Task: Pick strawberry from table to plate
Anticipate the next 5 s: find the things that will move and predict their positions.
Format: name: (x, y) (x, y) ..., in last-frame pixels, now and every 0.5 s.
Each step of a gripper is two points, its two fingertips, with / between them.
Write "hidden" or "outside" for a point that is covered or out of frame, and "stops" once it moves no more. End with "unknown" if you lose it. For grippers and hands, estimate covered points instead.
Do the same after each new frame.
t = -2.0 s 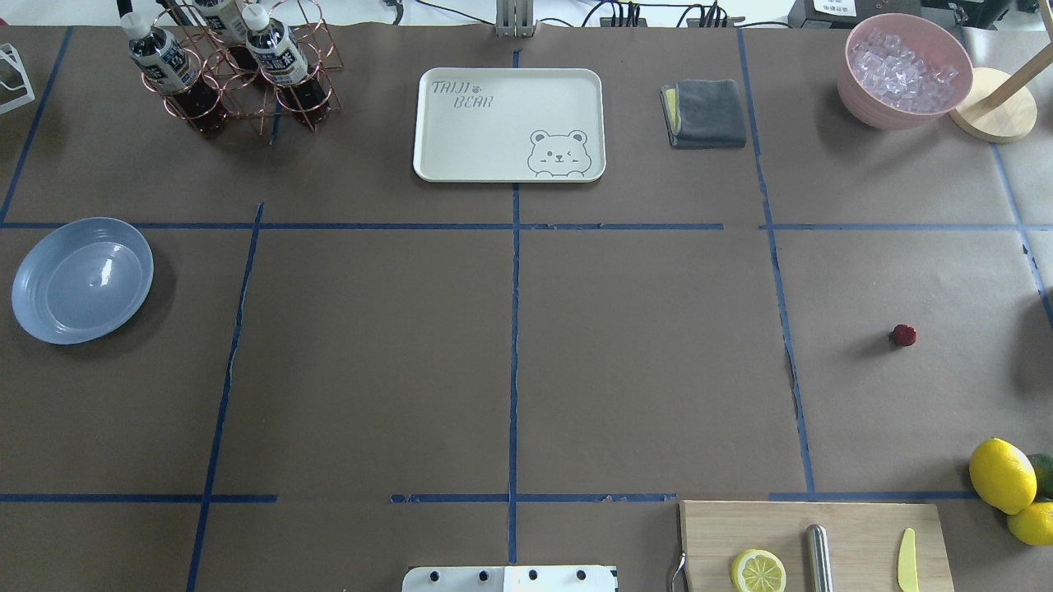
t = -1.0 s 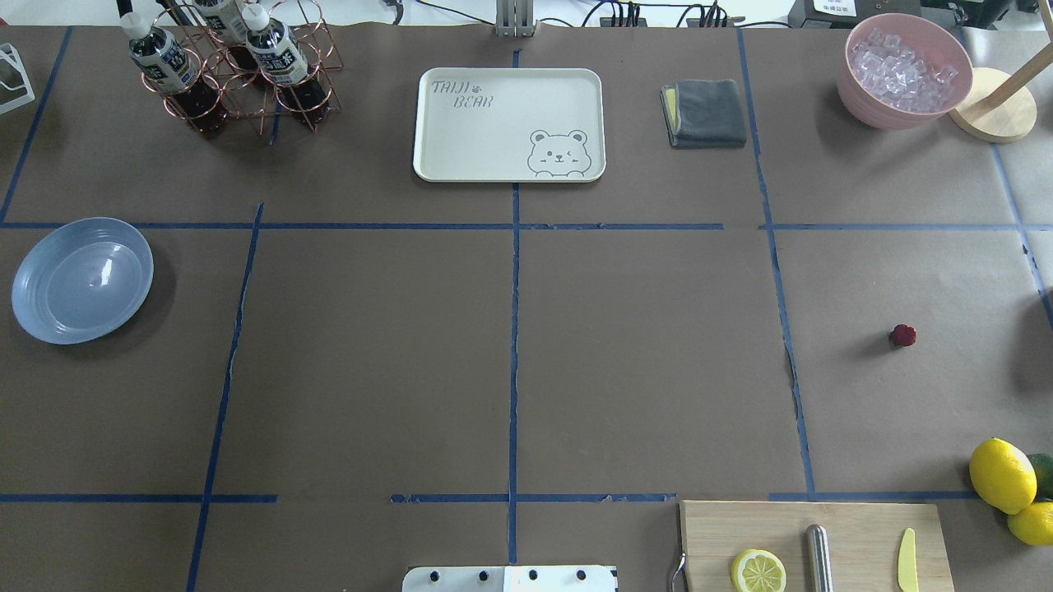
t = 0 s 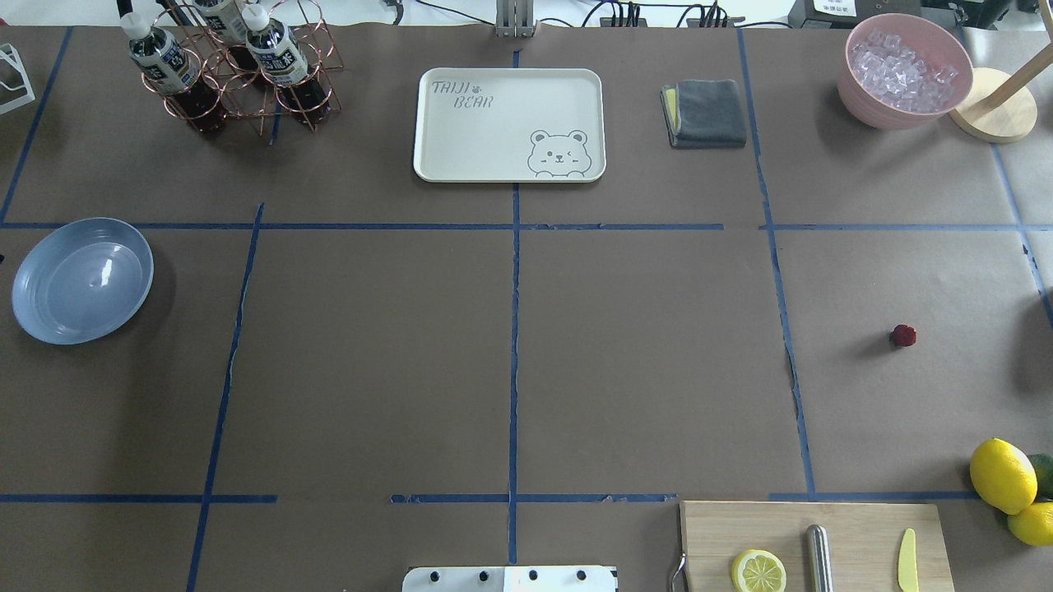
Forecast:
blue plate: (82, 280) (82, 280) (82, 280) (85, 285) (133, 275) (272, 263) (461, 320) (504, 342) (514, 351) (519, 355) (522, 360)
robot's left gripper: outside outside/(25, 281) outside/(39, 295) (22, 288)/(39, 294) (71, 267)/(74, 268) (195, 252)/(198, 252) (390, 327)/(393, 326) (439, 350)/(442, 350) (446, 356)/(449, 356) (452, 360)/(455, 359) (450, 362)/(464, 361)

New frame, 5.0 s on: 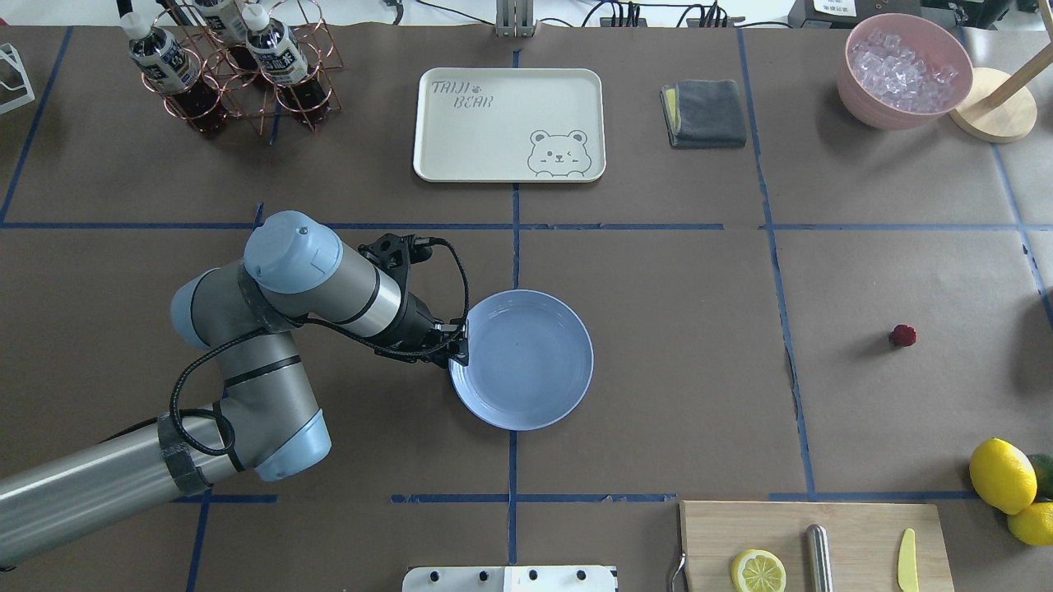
red strawberry: (903, 335) (903, 335) (903, 335) (903, 335) (903, 335) (903, 335) hidden hidden hidden hidden (742, 345)
robot's left gripper: (452, 362)/(462, 361) (430, 344)/(467, 337) (395, 337)/(433, 329) (392, 338)/(431, 330) (392, 337)/(432, 329) (390, 337)/(430, 329) (389, 337)/(429, 329) (389, 337)/(429, 330) (390, 338)/(430, 330) (389, 338)/(429, 330) (381, 328)/(421, 320)
robot's right gripper: outside (1016, 334)/outside (918, 352)/(975, 349) (881, 364)/(940, 360) (874, 349)/(933, 344) (868, 345)/(926, 341) (869, 344)/(921, 340) (872, 338)/(924, 334) (878, 335)/(915, 331) (876, 321)/(896, 319) (764, 329)/(783, 331)

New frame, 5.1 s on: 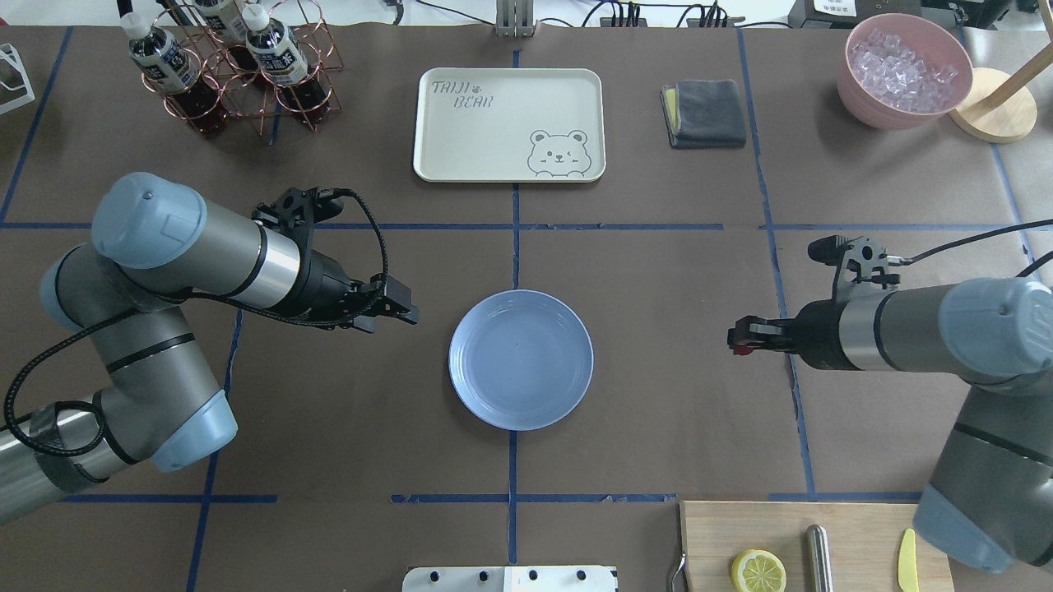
red strawberry: (742, 345) (569, 383) hidden hidden hidden hidden (528, 372) stops
robot's left gripper: (373, 324)/(412, 316) (310, 317)/(349, 311) (302, 320)/(341, 315) (305, 320)/(344, 314) (305, 319)/(345, 313) (304, 319)/(344, 313) (294, 321)/(334, 315) (206, 307)/(245, 310) (34, 281)/(76, 299) outside outside
robot's right gripper: (725, 337)/(744, 341) (556, 378)/(577, 385) (506, 375)/(526, 383) (509, 364)/(528, 372) (514, 364)/(533, 372) (505, 358)/(546, 374) (543, 324)/(604, 351) (724, 305)/(793, 319) (938, 284)/(1007, 278) outside outside

